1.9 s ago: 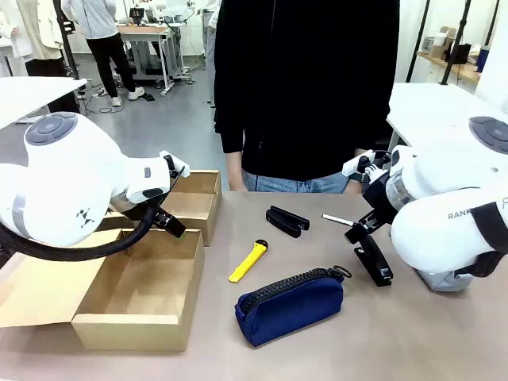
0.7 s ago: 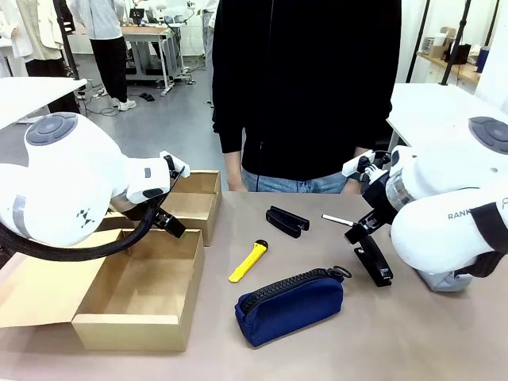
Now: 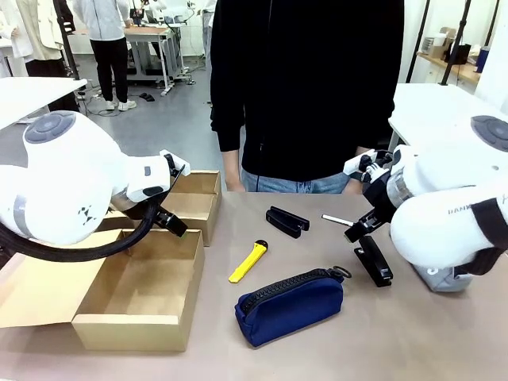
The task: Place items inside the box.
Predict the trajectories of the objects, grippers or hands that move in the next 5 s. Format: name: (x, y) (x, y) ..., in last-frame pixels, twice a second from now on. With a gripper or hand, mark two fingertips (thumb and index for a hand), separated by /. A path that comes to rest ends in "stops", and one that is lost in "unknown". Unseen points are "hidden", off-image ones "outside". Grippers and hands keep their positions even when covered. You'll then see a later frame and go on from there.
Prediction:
gray pencil case: (433, 250) (433, 250) (433, 250) (433, 250) (433, 250) (433, 250) (433, 250) (395, 232) (331, 203) (267, 174) (196, 173)
hand on the left: (243, 198)/(236, 208) (244, 198)/(237, 207) (243, 198)/(235, 208) (245, 199)/(237, 210) (245, 200)/(237, 210) (245, 200)/(237, 210) (244, 198)/(237, 208) (241, 186)/(233, 195) (238, 166)/(226, 175) (234, 146)/(220, 156) (195, 152)/(177, 155)
hand on the right: (340, 199)/(344, 210) (339, 199)/(344, 210) (340, 201)/(344, 212) (338, 198)/(343, 208) (335, 179)/(339, 187) (385, 206)/(400, 218) (428, 239)/(451, 256) (401, 222)/(421, 238) (348, 181)/(361, 195) (295, 140)/(300, 152) (305, 163)/(310, 171)
robot's left gripper: (184, 235)/(158, 218) (141, 185)/(119, 185) outside/(12, 181) (12, 154)/(29, 192) outside/(15, 186) stops
robot's right gripper: (372, 219)/(345, 236) (429, 192)/(407, 184) outside outside outside outside outside outside outside (433, 211)/(455, 227) (432, 215)/(454, 231)

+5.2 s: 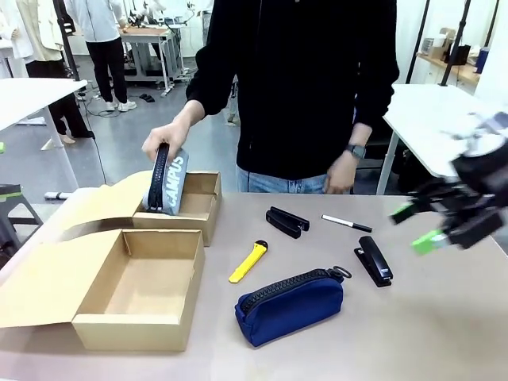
gray pencil case: (165, 181) (169, 199) stops
navy blue pencil case: (291, 306) (291, 306) (291, 306) (291, 306) (291, 306) (291, 308) (298, 312) (311, 319) (329, 309) (317, 304) (355, 323)
hand on the left: (170, 162)/(151, 160) (174, 188)/(157, 191) (195, 192)/(182, 197) (221, 190)/(212, 198) (219, 194)/(211, 202) (220, 198)/(212, 207) (222, 196)/(214, 205) (229, 194)/(221, 204) (256, 197)/(245, 208) (268, 229)/(252, 241) (261, 241)/(247, 256)
robot's right gripper: (384, 223)/(404, 248) (277, 242)/(300, 282) (272, 263)/(297, 303) (277, 276)/(295, 312) (283, 283)/(298, 318) (287, 301)/(289, 307) (289, 303)/(291, 311) (306, 309)/(307, 312) (319, 289)/(319, 292) (294, 285)/(293, 288) (357, 303)/(353, 304)

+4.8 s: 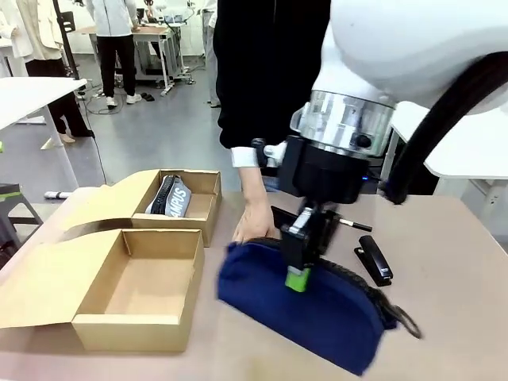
navy blue pencil case: (308, 302) (425, 355) (371, 341) (213, 232) (190, 251) (167, 270) (139, 274) (138, 281) (145, 287) stops
yellow utility knife: hidden (246, 240) (194, 183) hidden hidden hidden (195, 209) stops
hand on the left: (265, 252)/(245, 265) (256, 224)/(248, 242) (202, 178)/(196, 185) (198, 198)/(187, 202) (216, 183)/(205, 188) (234, 167)/(223, 174) (234, 190)/(226, 198) outside outside outside (247, 188)/(237, 191)
hand on the right: outside (336, 199)/(341, 210) (331, 202)/(337, 212) (333, 202)/(339, 212) (330, 202)/(335, 213) (326, 203)/(332, 214) (319, 202)/(325, 212) (317, 201)/(323, 211) outside outside (325, 201)/(330, 211)
robot's right gripper: (303, 286)/(301, 287) (426, 352)/(420, 351) (370, 326)/(364, 324) (212, 216)/(207, 215) (181, 234)/(177, 233) (174, 246)/(170, 245) (145, 250)/(141, 249) (142, 262)/(139, 262) (148, 275)/(144, 274) (160, 274)/(122, 268) (158, 262)/(115, 252)

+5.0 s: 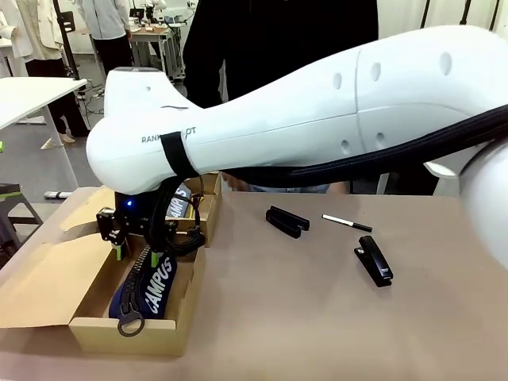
black stapler: (287, 221) (287, 221) (274, 202) (211, 178) hidden hidden hidden hidden (203, 202) stops
hand on the left: (247, 188)/(237, 191) (265, 209)/(274, 222) (271, 196)/(274, 213) (227, 175)/(206, 188) (197, 194)/(183, 200) outside outside outside (216, 198)/(208, 206) (220, 198)/(212, 207) (235, 196)/(227, 206)
hand on the right: (325, 201)/(330, 211) (331, 200)/(336, 210) (335, 200)/(341, 210) (338, 201)/(344, 211) (340, 202)/(345, 212) (332, 201)/(337, 212) (324, 201)/(329, 211) (319, 201)/(324, 211) (318, 200)/(323, 211) (320, 200)/(326, 210) (329, 201)/(335, 211)
robot's right gripper: (158, 262)/(115, 252) (198, 251)/(149, 240) (190, 248)/(140, 238) (127, 241)/(70, 242) (176, 221)/(128, 212) (178, 221)/(130, 211) (183, 224)/(136, 212) (204, 220)/(162, 203) (300, 227)/(286, 190) (396, 244)/(409, 203) (400, 273)/(412, 240)

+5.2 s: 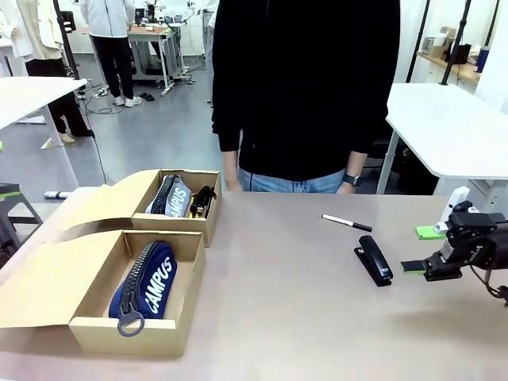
white pen with black cap: (347, 222) (347, 222) (347, 222) (340, 210) (334, 198) (319, 186) (271, 171) (203, 187) (187, 201) (186, 206) (188, 209)
hand on the left: (241, 194)/(233, 205) (248, 193)/(239, 204) (254, 192)/(245, 202) (254, 190)/(246, 198) (254, 187)/(248, 194) (255, 182)/(250, 189) (262, 167)/(258, 180) (209, 182)/(204, 191) (193, 192)/(188, 202) (192, 195)/(185, 208) (195, 201)/(190, 213)
hand on the right: (333, 202)/(339, 212) (335, 192)/(339, 204) (337, 182)/(338, 196) (333, 183)/(336, 194) (329, 185)/(334, 193) (321, 181)/(327, 187) (298, 153)/(297, 165) (321, 184)/(325, 193) (332, 197)/(338, 207) stops
robot's right gripper: (400, 268)/(414, 234) (401, 265)/(415, 231) (401, 265)/(415, 232) (387, 254)/(367, 233) outside outside outside outside (381, 232)/(355, 225) (369, 247)/(339, 246) (385, 261)/(354, 263)

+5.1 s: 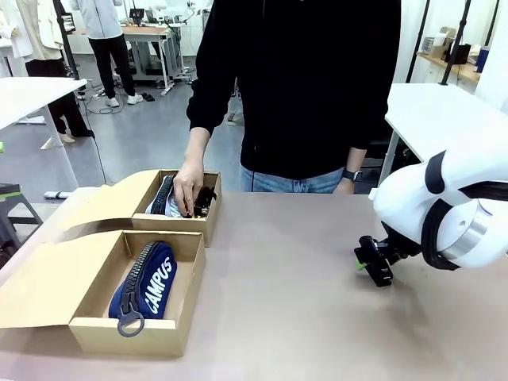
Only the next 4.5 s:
black stapler: (374, 261) (374, 261) (374, 261) (381, 260) (376, 272) (348, 269) (314, 262) (296, 257) (342, 266) (362, 268)
cardboard box with lid: (152, 206) (152, 206) (152, 206) (152, 206) (152, 206) (152, 206) (152, 206) (155, 204) (168, 197) (175, 199)
hand on the left: (195, 202)/(191, 214) (214, 187)/(208, 194) (233, 171)/(225, 174) (230, 191)/(222, 201) (221, 197)/(213, 206) (193, 185)/(191, 194) (161, 169)/(166, 178) (139, 151)/(149, 161) (152, 128)/(161, 141) (190, 139)/(189, 145)
hand on the right: (331, 199)/(337, 210) (328, 200)/(333, 210) (325, 201)/(330, 211) (320, 199)/(325, 209) (320, 200)/(325, 210) (254, 197)/(258, 214) (171, 192)/(173, 218) (110, 182)/(107, 213) (135, 150)/(120, 172) (176, 165)/(168, 179)
robot's right gripper: (386, 263)/(355, 265) (388, 261)/(365, 265) (378, 264)/(363, 267) (384, 264)/(373, 266) (381, 274)/(370, 270) (378, 284)/(366, 278) (315, 249)/(301, 244) (307, 263)/(293, 259) (368, 269)/(354, 261) (366, 272)/(352, 264)

